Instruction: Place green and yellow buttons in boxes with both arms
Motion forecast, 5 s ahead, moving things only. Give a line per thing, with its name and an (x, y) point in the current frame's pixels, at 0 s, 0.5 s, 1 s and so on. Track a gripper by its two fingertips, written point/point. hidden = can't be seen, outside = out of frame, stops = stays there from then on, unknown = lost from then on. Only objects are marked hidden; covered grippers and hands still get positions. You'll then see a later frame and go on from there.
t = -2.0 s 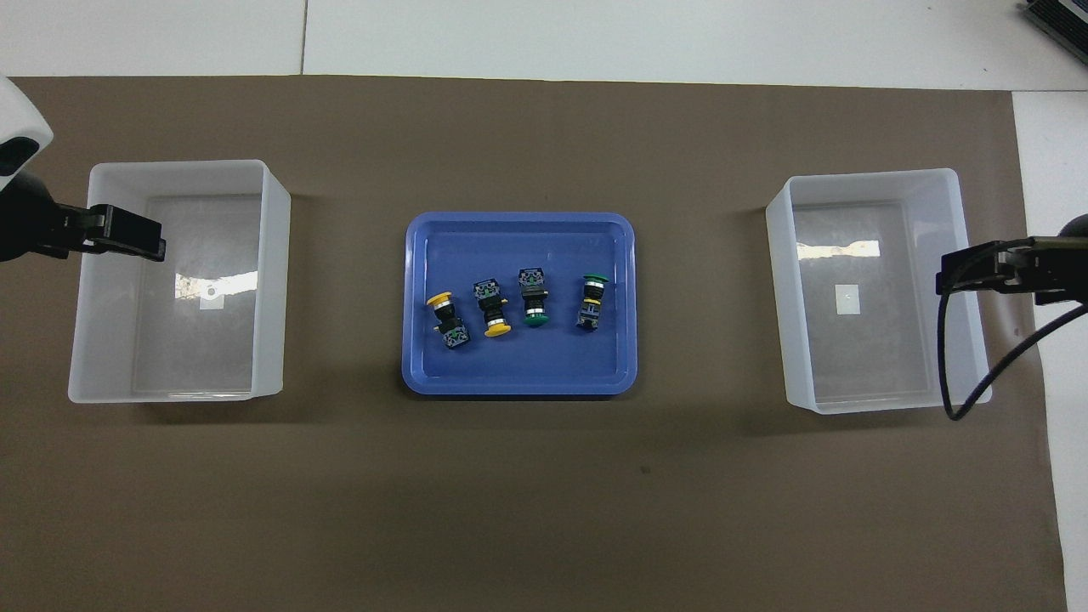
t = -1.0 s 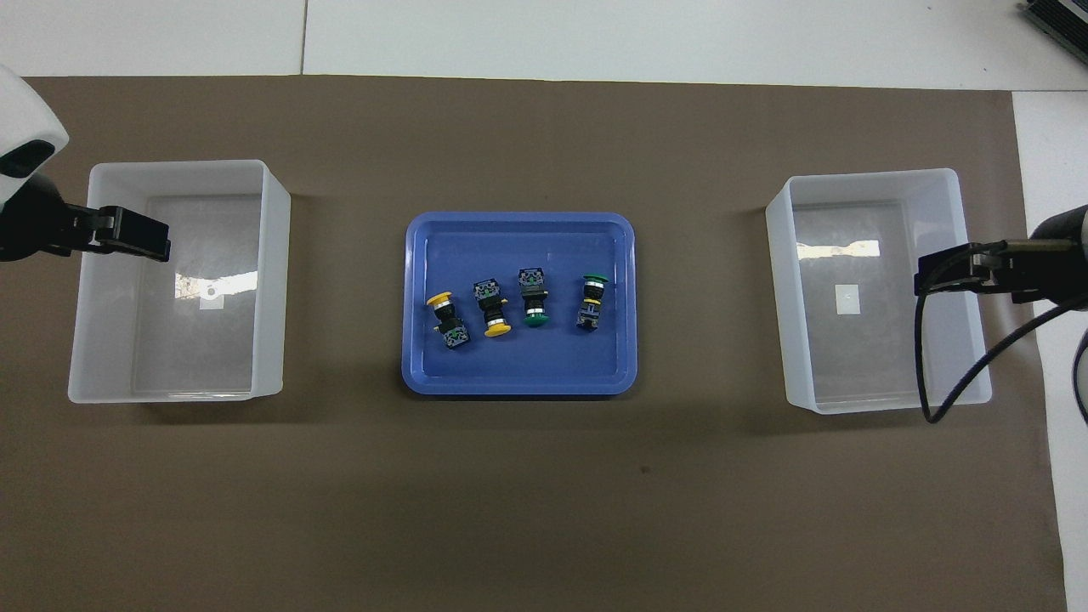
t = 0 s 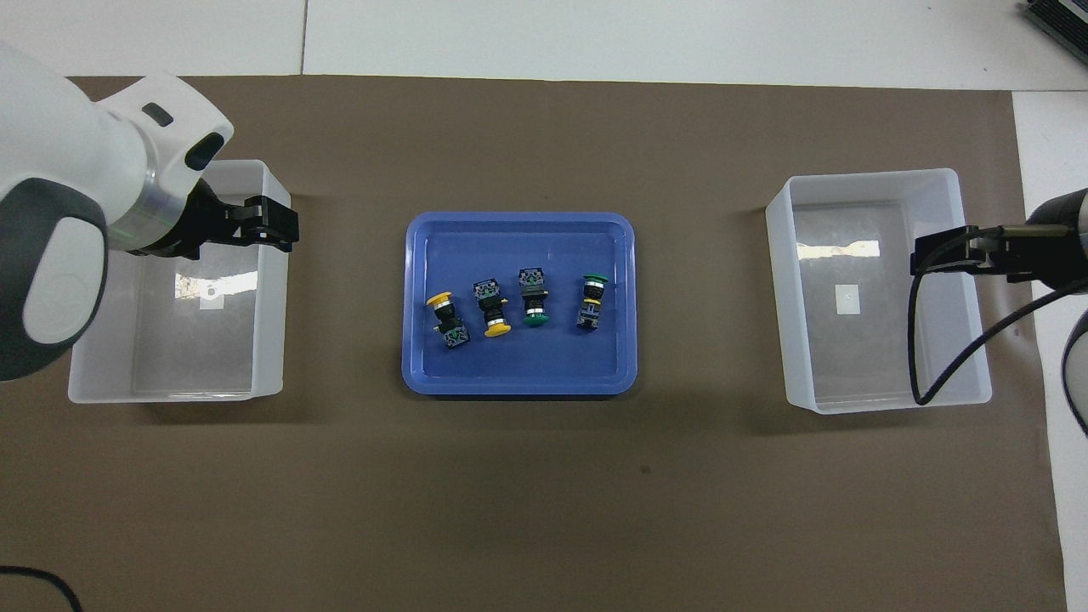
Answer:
yellow push button: (447, 320) (447, 320) (447, 320) (447, 320) (447, 320) (447, 320) (447, 320) (446, 318) (445, 318) (433, 289) (386, 256)
green push button: (592, 303) (592, 303) (592, 303) (592, 303) (592, 303) hidden hidden (614, 296) (704, 279) (803, 285) (859, 303)
robot's left gripper: (348, 237)/(271, 250) (386, 244)/(317, 264) (416, 265)/(352, 290) (444, 281)/(384, 307) (464, 294)/(408, 321) (469, 308)/(415, 337) (467, 309)/(421, 336) (458, 316)/(434, 331) (458, 316)/(434, 330) (451, 287)/(426, 303) (390, 241)/(362, 257)
robot's right gripper: (996, 261)/(906, 255) (917, 245)/(833, 236) (790, 254)/(713, 242) (717, 257)/(648, 244) (664, 267)/(600, 255) (630, 303)/(571, 291) (608, 314)/(575, 307) (619, 296)/(598, 291) (715, 287)/(692, 281) (819, 302)/(796, 298) (874, 316)/(851, 313)

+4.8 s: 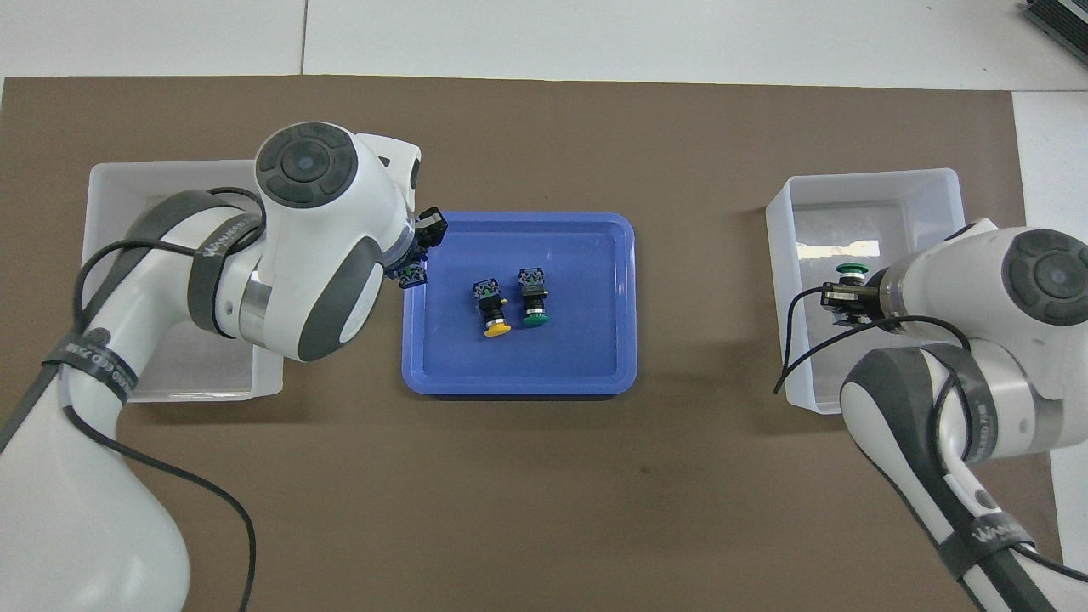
yellow push button: (406, 260) (351, 248) (278, 250) (231, 271) (200, 280) (227, 283) (251, 284) (253, 280) (253, 280) (253, 280) hidden
green push button: (850, 294) (875, 318) (880, 321) (888, 324) (889, 325) hidden hidden (889, 325) stops
robot's left gripper: (418, 252)/(391, 268) (365, 240)/(335, 253) (293, 237)/(260, 248) (250, 262)/(216, 268) (220, 271)/(186, 275) (214, 264)/(178, 268) (211, 260)/(168, 265) (229, 252)/(188, 258) (286, 254)/(247, 265) (321, 257)/(283, 271) (345, 256)/(308, 273)
robot's right gripper: (863, 307)/(839, 304) (890, 328)/(867, 327) (890, 330)/(869, 328) (923, 321)/(859, 315) (941, 283)/(869, 279) (850, 262)/(780, 258) (732, 249)/(664, 245) (639, 252)/(576, 247) (578, 269)/(518, 262) (571, 279)/(513, 276) (562, 290)/(518, 291)

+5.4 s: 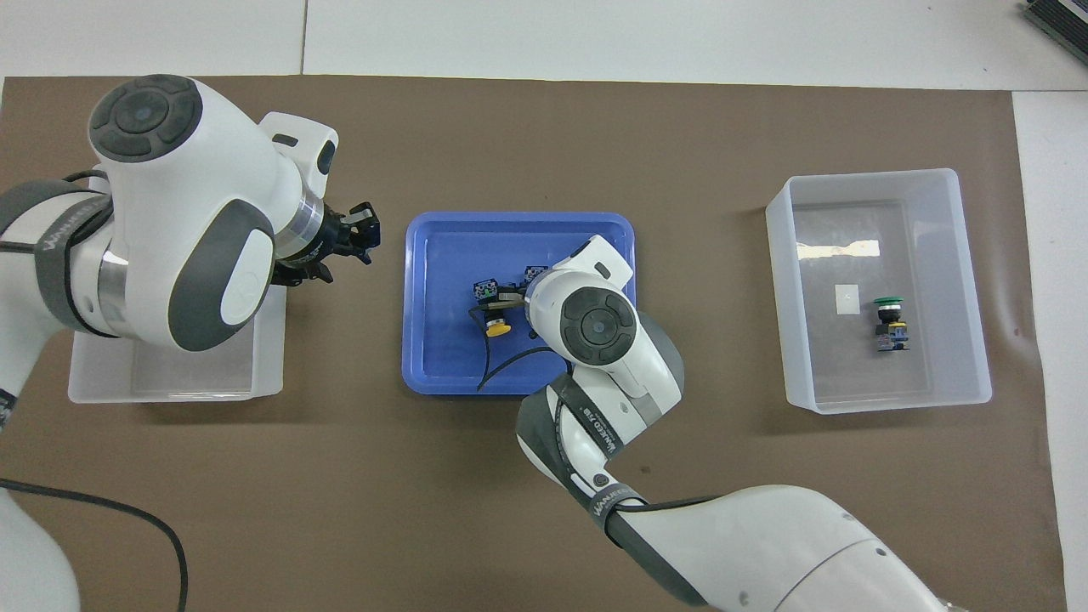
yellow push button: (491, 308) (491, 308) (491, 308) (491, 308) (491, 308) (491, 308) (490, 308) (483, 301) (427, 272) (362, 268) (290, 263)
green push button: (537, 294) (601, 269) (734, 282) (839, 287) (868, 306) (863, 316) (858, 320) stops
robot's left gripper: (363, 254)/(328, 272) (398, 253)/(367, 271) (448, 273)/(417, 290) (479, 289)/(448, 302) (493, 284)/(457, 299) (508, 294)/(472, 307) (503, 296)/(477, 306) (498, 293)/(471, 303) (441, 251)/(412, 265) (379, 248)/(347, 261) (315, 245)/(280, 253)
robot's right gripper: (554, 287)/(528, 288) (623, 262)/(594, 259) (746, 275)/(717, 272) (853, 277)/(822, 278) (882, 296)/(853, 300) (874, 307)/(846, 311) (872, 309)/(846, 313) (884, 310)/(851, 314) (894, 306)/(850, 311) (945, 274)/(875, 277) (977, 240)/(897, 241)

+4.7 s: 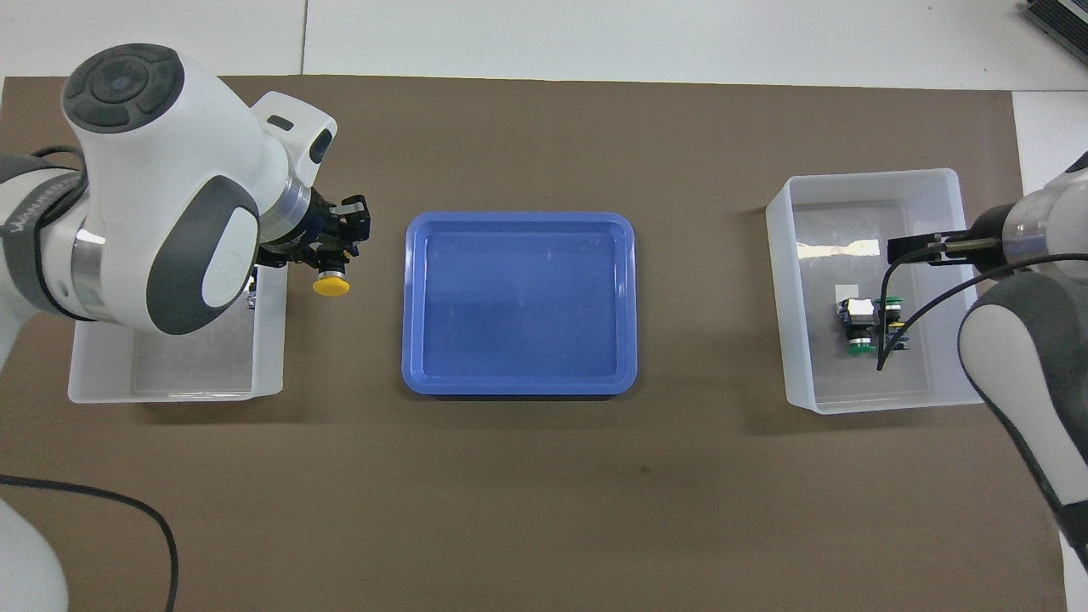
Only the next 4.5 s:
yellow push button: (330, 267) (250, 260) (198, 257) (192, 262) (225, 273) (250, 282) stops
robot's left gripper: (349, 246)/(315, 257) (275, 240)/(240, 246) (225, 238)/(190, 240) (211, 243)/(176, 243) (212, 246)/(177, 246) (215, 245)/(171, 245) (216, 245)/(172, 245) (238, 241)/(180, 241) (238, 222)/(161, 222) (206, 212)/(123, 212)
robot's right gripper: (971, 249)/(895, 252) (959, 247)/(876, 244) (977, 285)/(890, 280) (1004, 286)/(914, 280) stops

